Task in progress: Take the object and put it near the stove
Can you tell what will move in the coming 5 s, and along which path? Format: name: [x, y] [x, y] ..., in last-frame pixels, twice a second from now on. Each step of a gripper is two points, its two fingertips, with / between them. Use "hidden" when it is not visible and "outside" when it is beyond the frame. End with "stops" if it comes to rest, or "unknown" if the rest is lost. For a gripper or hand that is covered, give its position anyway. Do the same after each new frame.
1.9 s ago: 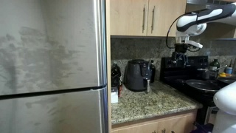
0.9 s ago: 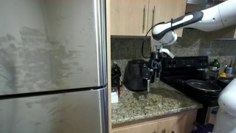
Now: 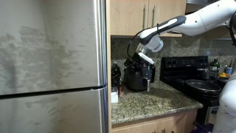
gripper: [133, 75]/[125, 72] [126, 64]/[119, 60] [125, 62]/[118, 59] [121, 63]/[114, 59] [122, 63]/[114, 59] [122, 64]/[115, 59] [123, 64]/[115, 60] [124, 64]/[116, 60] [124, 61]/[116, 57] [118, 68]/[110, 64] [116, 67]/[111, 65]

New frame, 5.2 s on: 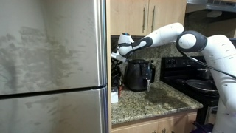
black plastic bag: [115, 80] [117, 80] [119, 80] [123, 81] [132, 81] [143, 82] [154, 83] [166, 83] [166, 83] [165, 81] [166, 79]
gripper: [115, 67]/[112, 65] [116, 67]/[116, 67] [121, 66]/[121, 66] [125, 67]/[125, 67] [135, 68]/[135, 68] [146, 68]/[146, 69] [159, 69]/[159, 70] [170, 68]/[170, 68] [170, 70]/[170, 69] [171, 69]/[171, 68] [171, 66]/[171, 66]

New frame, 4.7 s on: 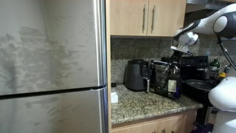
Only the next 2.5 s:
black plastic bag: [165, 79] [166, 78] [164, 76] [161, 75] stops
gripper: [171, 68]/[171, 68] [170, 66]/[170, 66] [169, 65]/[169, 65] [164, 65]/[164, 65] [163, 65]/[163, 65] [162, 66]/[162, 66]

